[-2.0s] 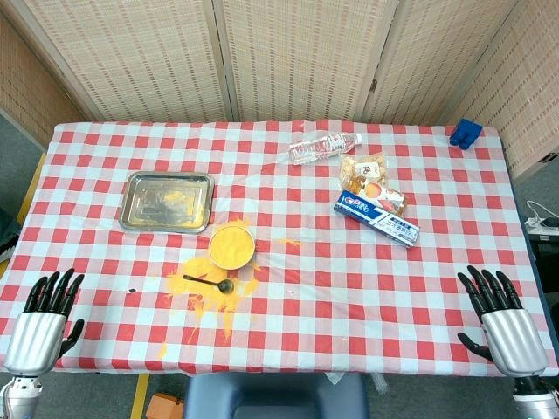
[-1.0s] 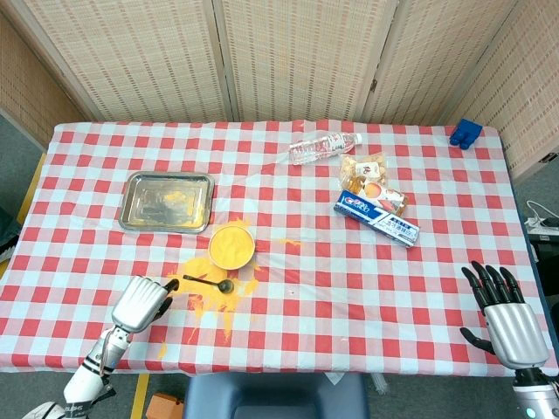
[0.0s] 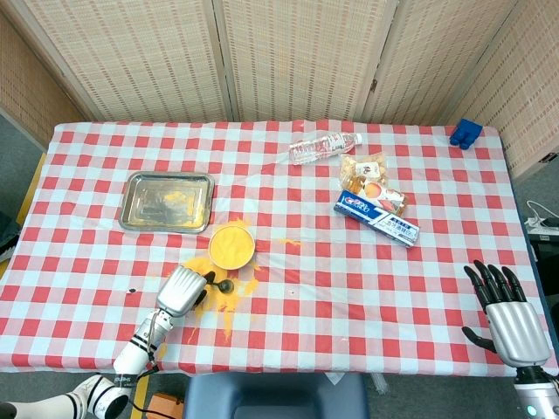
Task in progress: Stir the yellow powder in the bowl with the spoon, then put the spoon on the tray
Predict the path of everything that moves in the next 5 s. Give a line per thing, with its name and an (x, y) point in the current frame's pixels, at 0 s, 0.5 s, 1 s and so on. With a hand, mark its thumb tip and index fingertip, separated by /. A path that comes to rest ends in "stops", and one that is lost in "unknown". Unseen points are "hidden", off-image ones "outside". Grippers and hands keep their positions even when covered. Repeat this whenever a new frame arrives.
dark metal spoon: (211, 283) (211, 283) (210, 287) (209, 289) (207, 291) (207, 291) (197, 268) (204, 243) (215, 243) stops
left robot hand: (205, 291)/(211, 279) (204, 291)/(211, 278) (204, 290)/(209, 281) (203, 290)/(207, 280) (202, 291)/(206, 279) (202, 290)/(205, 278) (190, 268)/(191, 259) (196, 244)/(197, 235) (208, 244)/(211, 234) stops

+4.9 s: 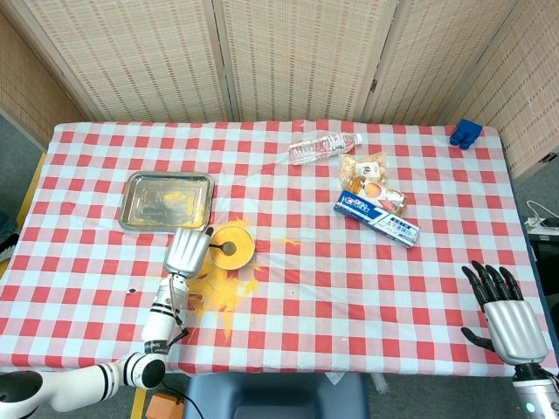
dark metal spoon: (214, 246) (214, 246) (217, 256) (224, 264) (231, 267) stops
left robot hand: (207, 246)/(210, 235) (198, 246)/(201, 237) (197, 266)/(200, 258) (210, 283)/(213, 276) (220, 288)/(224, 281) (219, 293)/(227, 282) (221, 300)/(234, 284) (226, 304)/(240, 287) (227, 299)/(237, 288) stops
right robot hand: (462, 328)/(463, 266) (462, 329)/(463, 267) (461, 332)/(461, 270) (462, 333)/(462, 271) (463, 333)/(463, 271) (460, 337)/(460, 275) (459, 341)/(458, 279) stops

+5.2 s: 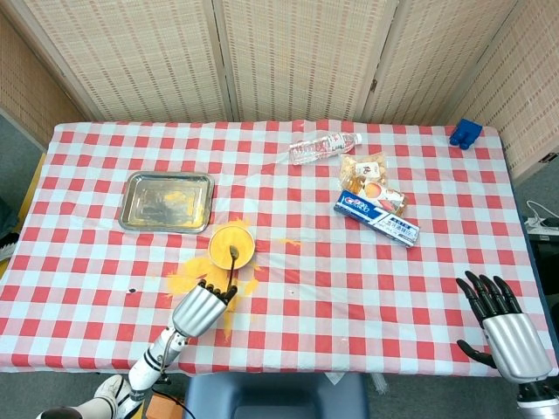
dark metal spoon: (232, 267) (228, 268) (227, 270) (229, 271) (231, 256) (223, 240) (222, 244) (220, 252) (223, 244) (225, 237) (222, 242)
left robot hand: (227, 296)/(235, 288) (226, 296)/(234, 288) (227, 297)/(235, 289) (228, 292)/(236, 283) (231, 271)/(232, 264) (229, 242)/(230, 236) (227, 248)/(228, 242) (225, 259)/(227, 252) (229, 247)/(231, 240) (233, 239)/(234, 233) (230, 245)/(231, 239)
right robot hand: (459, 341)/(458, 278) (459, 340)/(458, 278) (459, 340)/(458, 278) (459, 339)/(459, 277) (461, 335)/(461, 273) (465, 331)/(466, 269) (465, 332)/(466, 270) (462, 334)/(462, 272) (464, 332)/(465, 270) (467, 330)/(469, 268) (467, 330)/(470, 269)

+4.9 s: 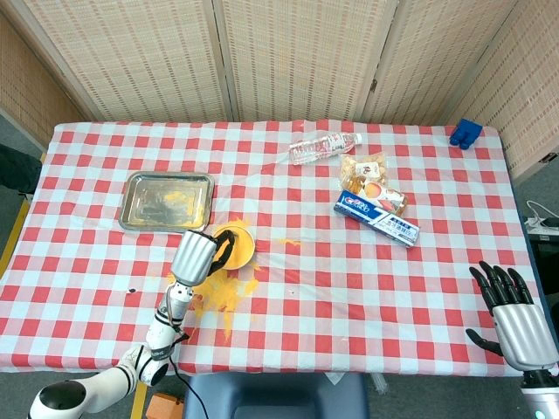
dark metal spoon: (224, 241) (217, 247) (213, 257) (222, 262) (220, 260) (223, 247) (225, 248) (217, 255) (218, 246) (218, 236) (220, 230)
left robot hand: (231, 244)/(232, 237) (223, 252)/(224, 247) (218, 263)/(219, 257) (226, 269)/(228, 262) (223, 264)/(225, 259) (221, 247)/(223, 242) (222, 250)/(224, 244) (216, 257)/(218, 251) (213, 244)/(215, 238) (216, 235)/(217, 230) (217, 231)/(219, 226)

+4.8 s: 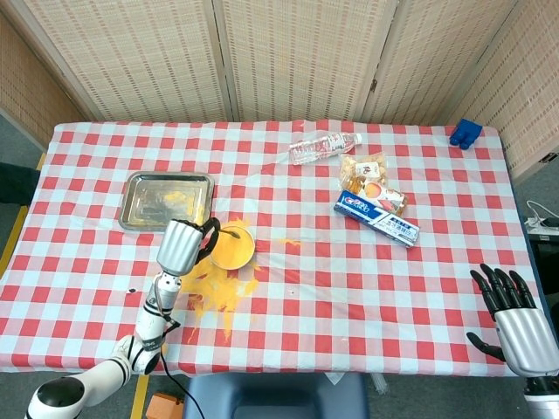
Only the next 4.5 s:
dark metal spoon: (220, 230) (221, 230) (222, 237) (221, 249) (222, 250) (201, 217) (180, 185) (179, 191) (193, 197) (197, 198)
left robot hand: (217, 232)/(218, 227) (218, 231)/(219, 226) (219, 239)/(221, 233) (219, 251)/(220, 245) (220, 253)/(221, 247) (199, 219)/(200, 213) (176, 186)/(177, 180) (173, 185)/(175, 177) (169, 182)/(168, 150) (171, 219)/(172, 180)

